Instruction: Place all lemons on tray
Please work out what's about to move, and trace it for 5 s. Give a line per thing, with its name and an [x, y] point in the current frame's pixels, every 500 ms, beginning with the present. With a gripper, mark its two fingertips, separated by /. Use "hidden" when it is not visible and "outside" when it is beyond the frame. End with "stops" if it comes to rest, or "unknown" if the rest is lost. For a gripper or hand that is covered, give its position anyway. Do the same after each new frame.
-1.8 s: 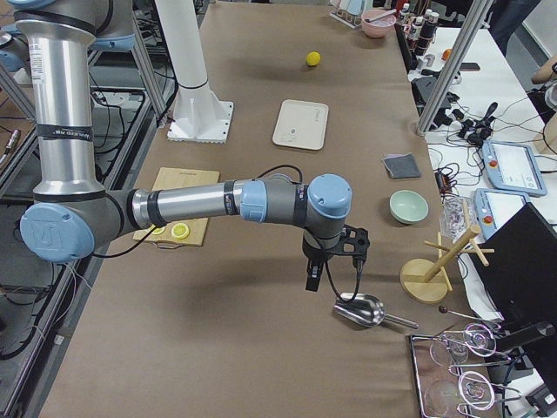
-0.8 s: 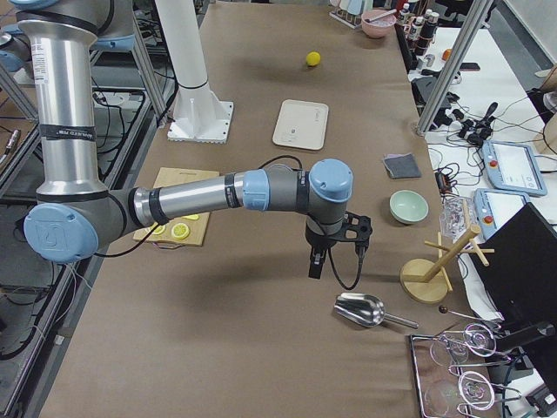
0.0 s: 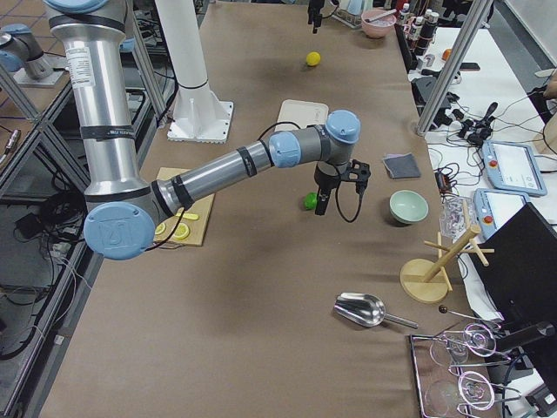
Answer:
yellow lemon: [313, 58] [313, 58] [313, 58] [313, 58] [312, 58] [313, 55] [315, 48] [318, 37] [320, 26] [318, 33] [316, 40]
green lime: [311, 201] [311, 201] [311, 201] [311, 201] [311, 201] [314, 195] [321, 179] [320, 157] [313, 134] stops
right gripper: [319, 215]/[321, 212] [319, 210]/[321, 204] [318, 208]/[320, 200] [317, 208]/[318, 200] [315, 209]/[316, 201] [317, 203]/[318, 195] [325, 188]/[325, 180] [323, 165]/[324, 157] [316, 141]/[317, 134] stops
left gripper: [315, 33]/[314, 30] [318, 44]/[312, 39] [319, 52]/[310, 45] [317, 56]/[309, 50] [315, 60]/[307, 54] [314, 59]/[308, 53] [315, 52]/[313, 45] [316, 41]/[317, 35] [317, 31]/[319, 25] [315, 38]/[317, 32] [313, 46]/[315, 39]

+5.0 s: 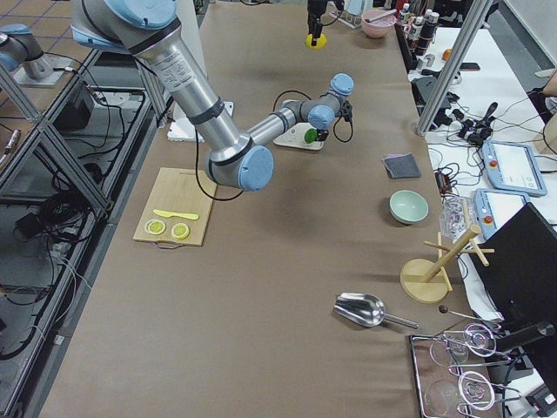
yellow lemon: [316, 40] [311, 59] [307, 79] [303, 95] [303, 105] [302, 111] stops
right gripper: [319, 140]/[320, 132] [321, 153]/[323, 146] [323, 165]/[325, 160] [324, 185]/[326, 181] [324, 221]/[325, 217] [323, 253]/[324, 249] [319, 275]/[320, 272] [315, 296]/[316, 292] [314, 298]/[315, 295] [313, 301]/[314, 297] [313, 303]/[314, 299]
left gripper: [313, 45]/[315, 38] [309, 65]/[311, 57] [304, 84]/[306, 76] [301, 100]/[303, 92] [302, 108]/[303, 101] [304, 110]/[304, 104] [314, 87]/[314, 83] [329, 53]/[330, 50] [323, 34]/[324, 31] [317, 15]/[318, 12] outside

